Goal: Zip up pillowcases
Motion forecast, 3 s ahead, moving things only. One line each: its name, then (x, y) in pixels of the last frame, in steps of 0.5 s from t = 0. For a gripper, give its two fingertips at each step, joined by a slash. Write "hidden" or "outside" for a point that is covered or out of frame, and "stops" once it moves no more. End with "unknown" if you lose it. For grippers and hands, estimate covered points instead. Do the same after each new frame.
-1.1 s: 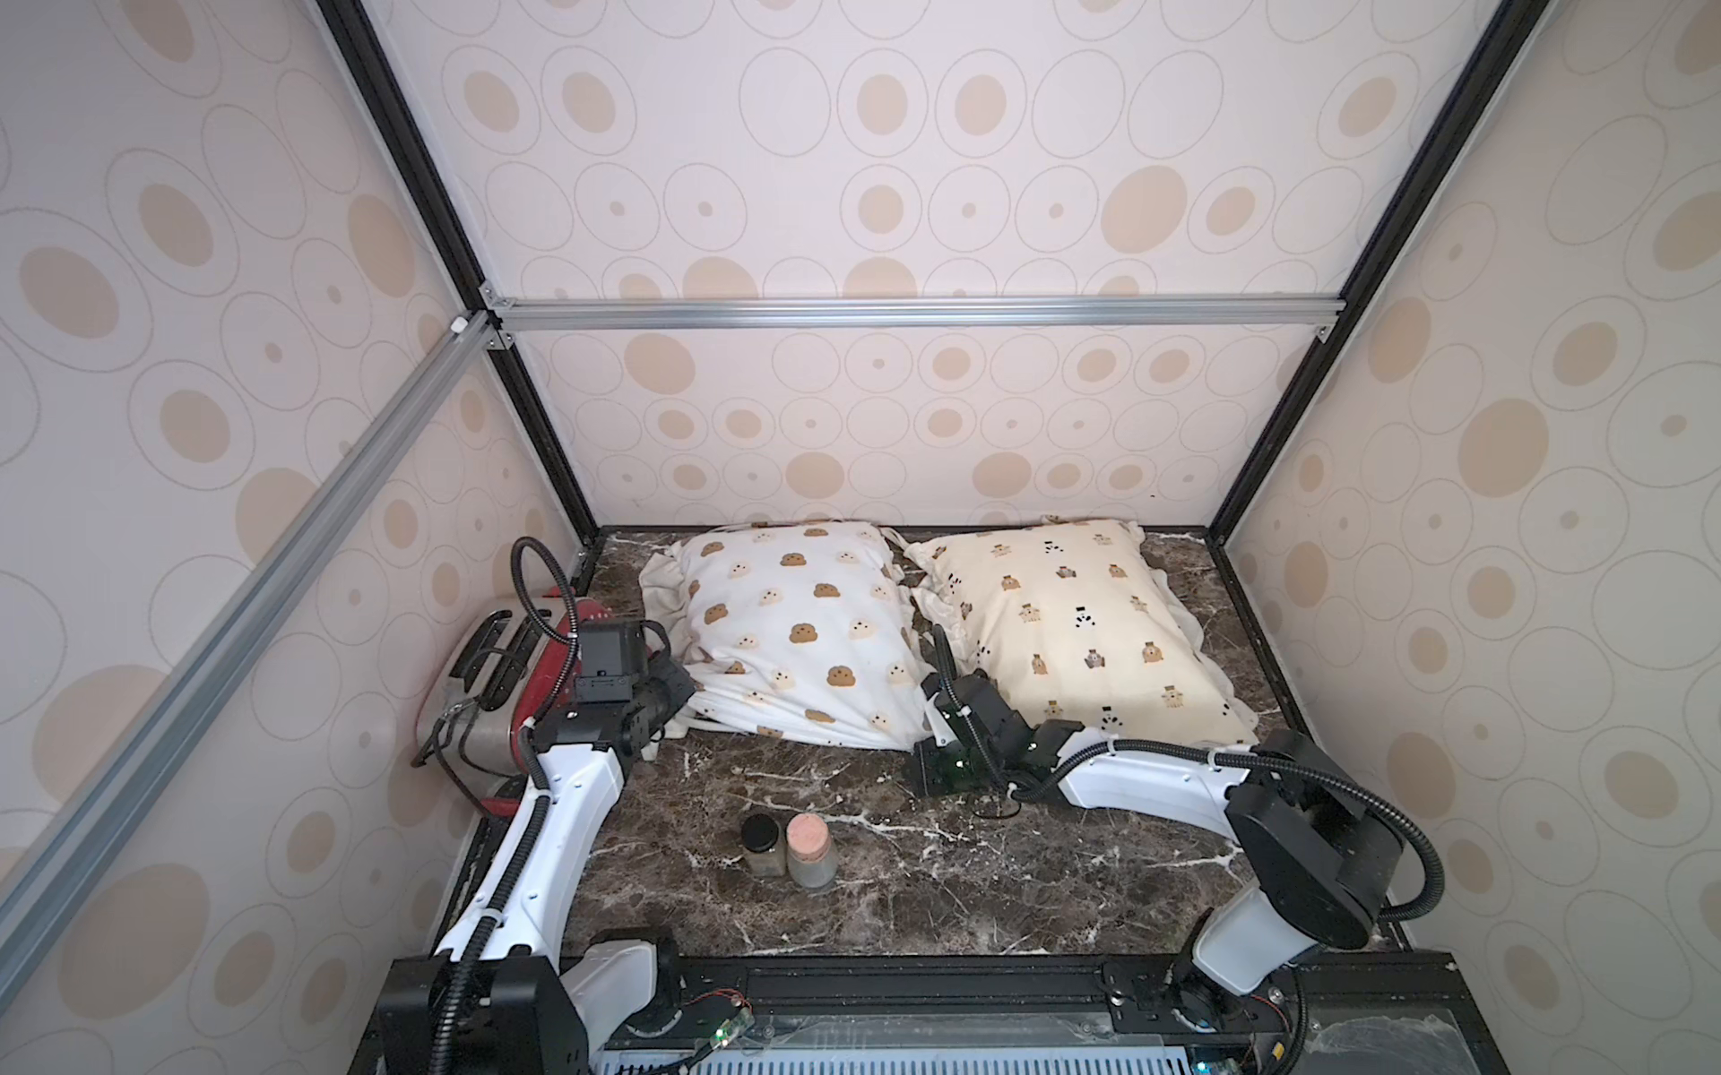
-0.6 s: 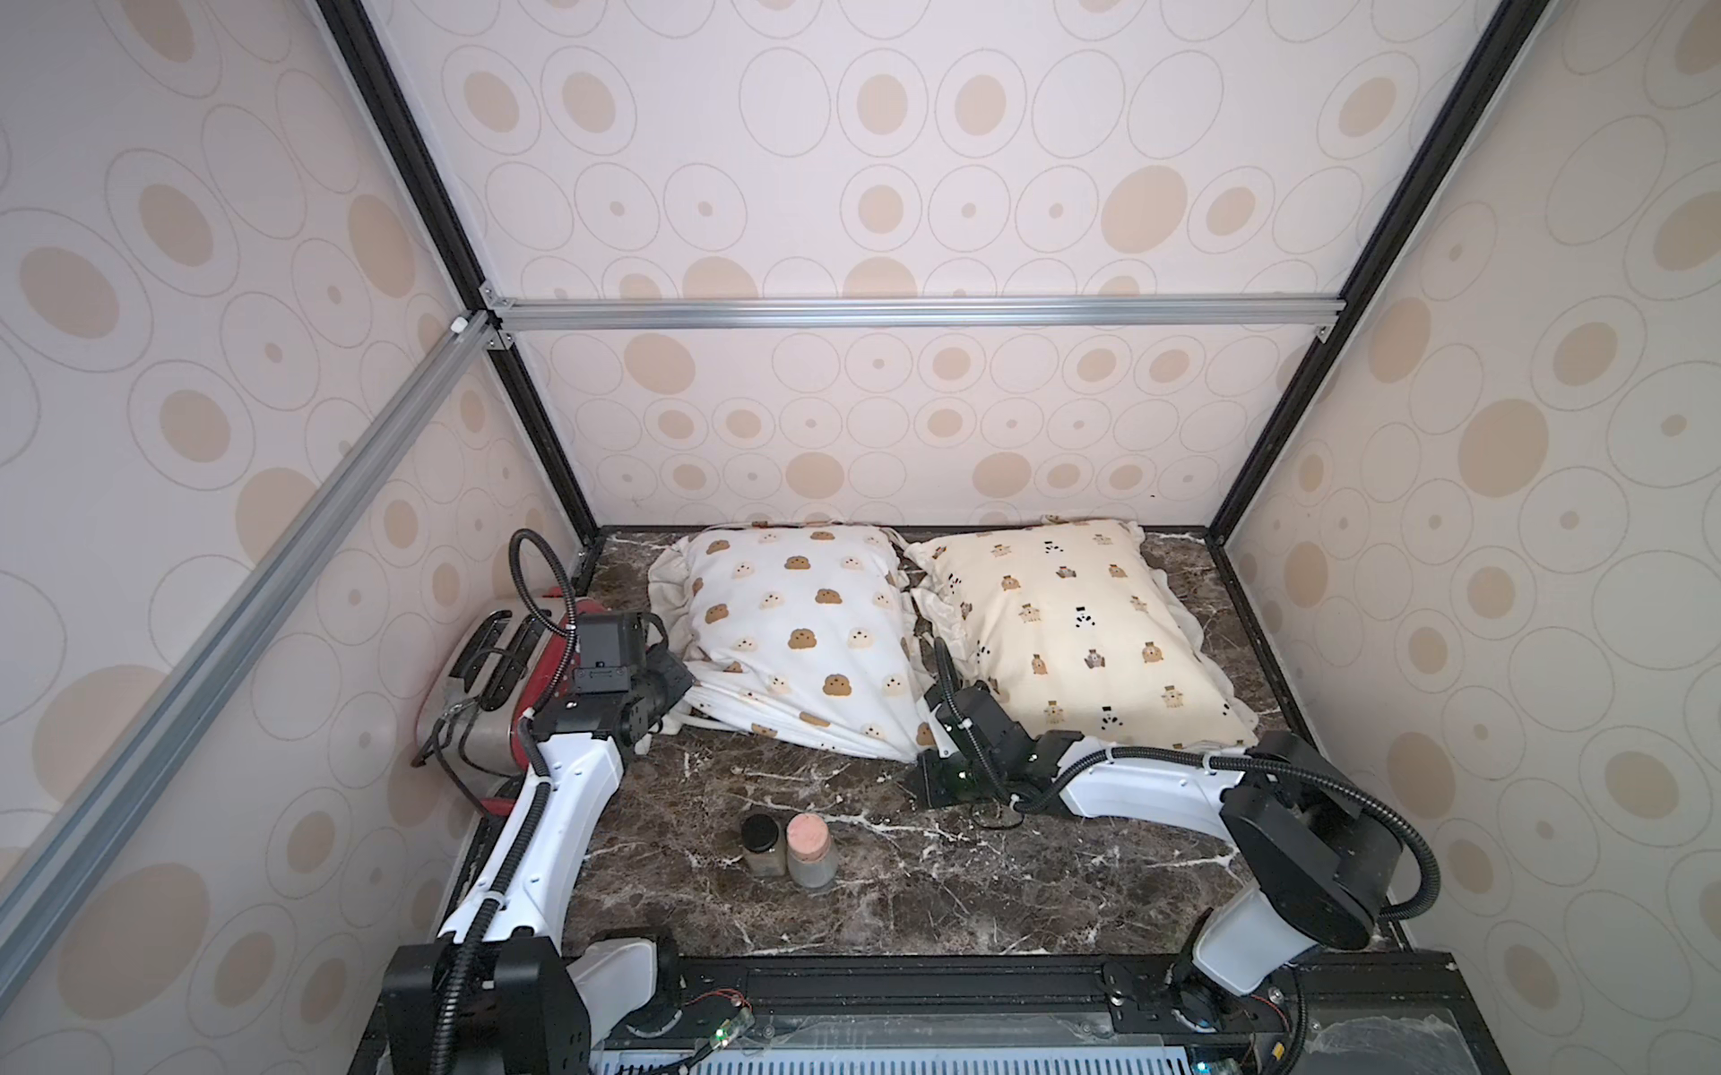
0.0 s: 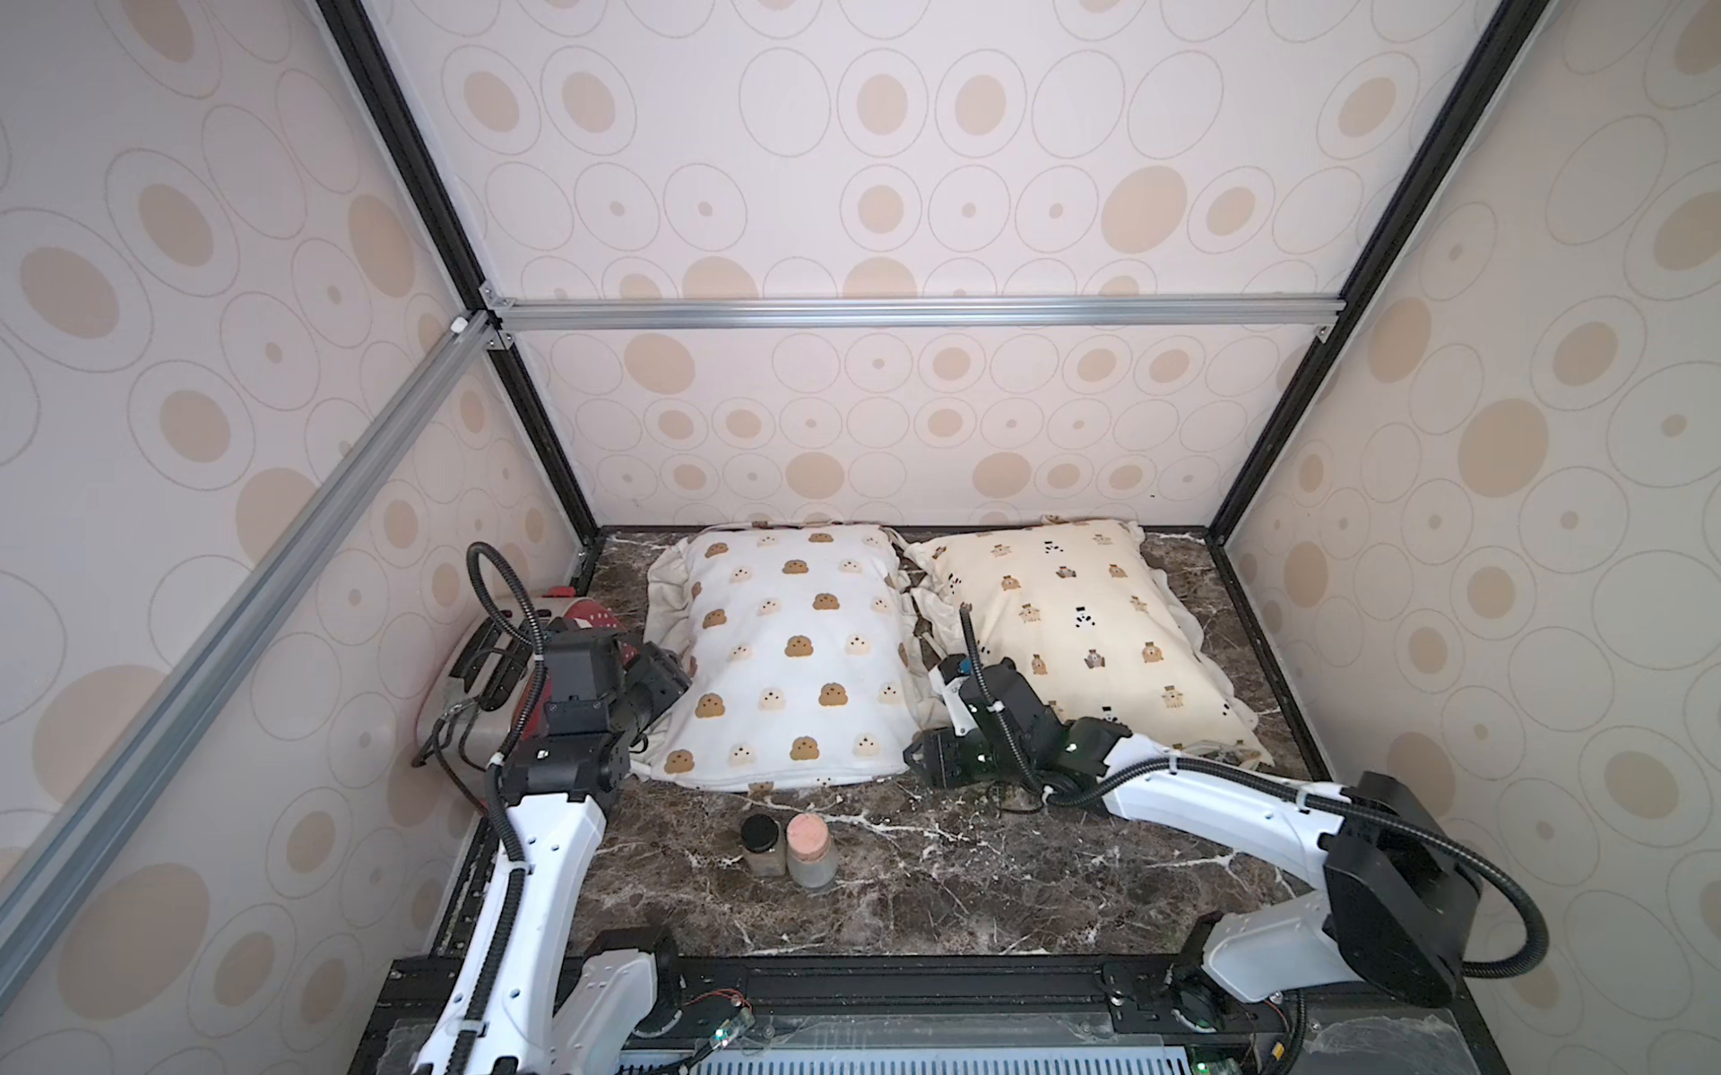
robot's right gripper: (904, 751)/(931, 746) (1029, 663)/(1099, 668) (1174, 682)/(1250, 705) (1152, 665)/(1224, 678) (1109, 668)/(1177, 669) stops

